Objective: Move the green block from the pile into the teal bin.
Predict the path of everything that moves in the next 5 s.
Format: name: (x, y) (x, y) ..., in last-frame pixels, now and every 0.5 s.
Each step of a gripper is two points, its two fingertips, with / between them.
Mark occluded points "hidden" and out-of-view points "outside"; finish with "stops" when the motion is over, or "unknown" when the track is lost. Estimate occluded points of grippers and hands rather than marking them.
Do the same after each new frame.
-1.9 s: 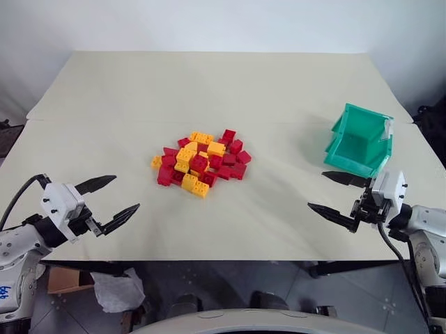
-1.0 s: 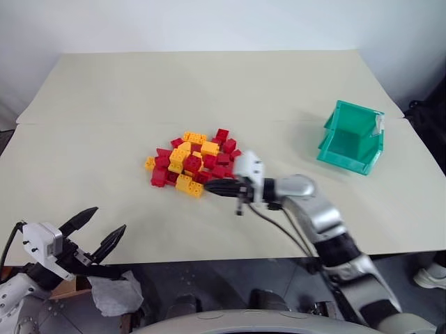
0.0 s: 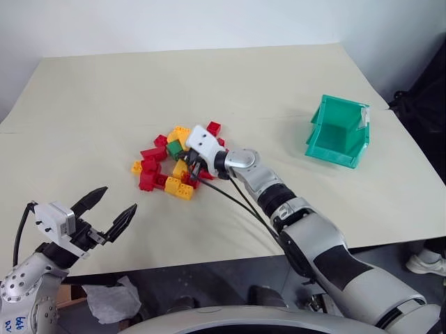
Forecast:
green block: (175, 149) (177, 150) (182, 148) (178, 149) (177, 150) (174, 150) (165, 149) (160, 149) (167, 148) (170, 148) (179, 146)
pile of red and yellow blocks: (184, 161) (187, 162) (193, 161) (188, 162) (187, 162) (185, 162) (183, 161) (180, 161) (186, 160) (189, 160) (198, 159)
left gripper: (107, 187)/(137, 204) (108, 188)/(137, 204) (104, 177)/(133, 195) (109, 175)/(136, 193) (103, 180)/(132, 197) (101, 180)/(130, 196) (101, 178)/(130, 194) (102, 176)/(131, 192) (104, 175)/(132, 192) (110, 164)/(136, 183) (158, 122)/(177, 143)
right gripper: (176, 154)/(178, 157) (180, 184)/(180, 187) (221, 150)/(212, 172) (207, 144)/(197, 172) (178, 144)/(164, 170) (168, 142)/(162, 163) (164, 144)/(166, 158) (168, 142)/(165, 158) (206, 128)/(195, 156) (272, 151)/(263, 185) (289, 149)/(274, 183)

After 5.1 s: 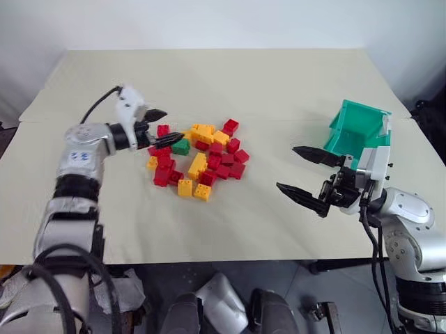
green block: (180, 146) (177, 146) (194, 147) (197, 151) (197, 150) (199, 150) (199, 154) (199, 158) (243, 141) (284, 182) (287, 192)
pile of red and yellow blocks: (199, 159) (196, 159) (199, 159) (204, 160) (205, 160) (206, 160) (205, 161) (205, 161) (210, 163) (206, 162) (201, 163)
left gripper: (167, 113)/(185, 135) (174, 138)/(186, 159) (182, 145)/(187, 153) (185, 138)/(187, 146) (187, 131)/(197, 157) (203, 135)/(208, 156) (199, 144)/(204, 162) (196, 152)/(201, 168) (242, 134)/(240, 154) (292, 175)/(287, 203) (278, 151)/(275, 183)
right gripper: (292, 149)/(276, 183) (298, 153)/(277, 186) (299, 157)/(277, 189) (299, 159)/(279, 193) (305, 157)/(282, 190) (307, 154)/(284, 186) (310, 156)/(286, 188) (313, 158)/(288, 189) (350, 168)/(318, 194) (378, 192)/(341, 215) (370, 189)/(337, 214)

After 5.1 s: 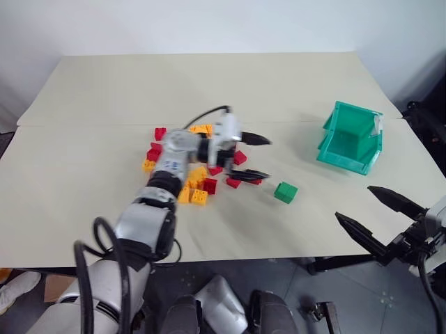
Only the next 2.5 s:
green block: (286, 192) (288, 193) (290, 193) (329, 157) (349, 138) (342, 144)
left gripper: (272, 143)/(270, 176) (190, 165)/(195, 198) (174, 180)/(182, 212) (183, 161)/(195, 190) (183, 149)/(198, 175) (180, 150)/(196, 176)
right gripper: (367, 187)/(335, 213) (317, 177)/(300, 203) (295, 182)/(284, 199) (339, 148)/(324, 157) (371, 118)/(346, 128) (372, 113)/(341, 126)

